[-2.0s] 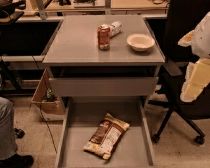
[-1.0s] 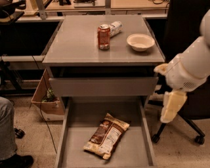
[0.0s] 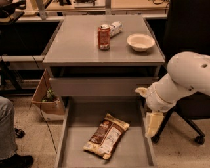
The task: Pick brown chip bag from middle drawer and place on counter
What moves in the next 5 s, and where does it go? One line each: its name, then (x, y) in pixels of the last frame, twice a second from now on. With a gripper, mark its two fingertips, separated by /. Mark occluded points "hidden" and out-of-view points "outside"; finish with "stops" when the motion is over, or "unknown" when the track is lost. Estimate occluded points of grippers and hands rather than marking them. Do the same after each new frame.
brown chip bag: (107, 136) (107, 136) (107, 136) (107, 136) (107, 136) (106, 136) (104, 135) (104, 135) (107, 137) (109, 134) (113, 125)
robot gripper: (136, 90)/(149, 136) (126, 101)/(140, 141) (117, 111)/(133, 145) (112, 115)/(128, 146) (106, 118)/(123, 146) (105, 120)/(118, 145) (106, 124)/(115, 140) (107, 126)/(112, 137) (109, 128)/(112, 134) (112, 124)/(115, 130) (116, 115)/(118, 123)

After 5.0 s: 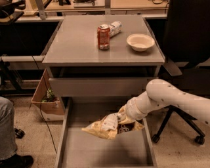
brown chip bag: (113, 125) (115, 114) (114, 112) (107, 92) (102, 74) (97, 60) (90, 50) (74, 41) (61, 37) (52, 35) (52, 35)
robot gripper: (116, 115)/(118, 123) (120, 103)/(122, 110) (118, 100)/(120, 107) (112, 79)/(115, 87) (109, 59)/(111, 69) (104, 45)/(106, 55) (97, 34)/(100, 45) (83, 26)/(85, 36) (70, 23)/(72, 33) (60, 23)/(62, 31) (57, 24)/(60, 31)

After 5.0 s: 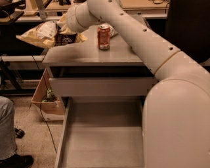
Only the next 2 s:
brown chip bag: (52, 35) (60, 38) (64, 39) (67, 38) (70, 37)
robot gripper: (57, 24)/(60, 31) (63, 27)/(66, 34) (68, 28)/(71, 35) (70, 27)/(75, 37) (70, 21)/(79, 39)

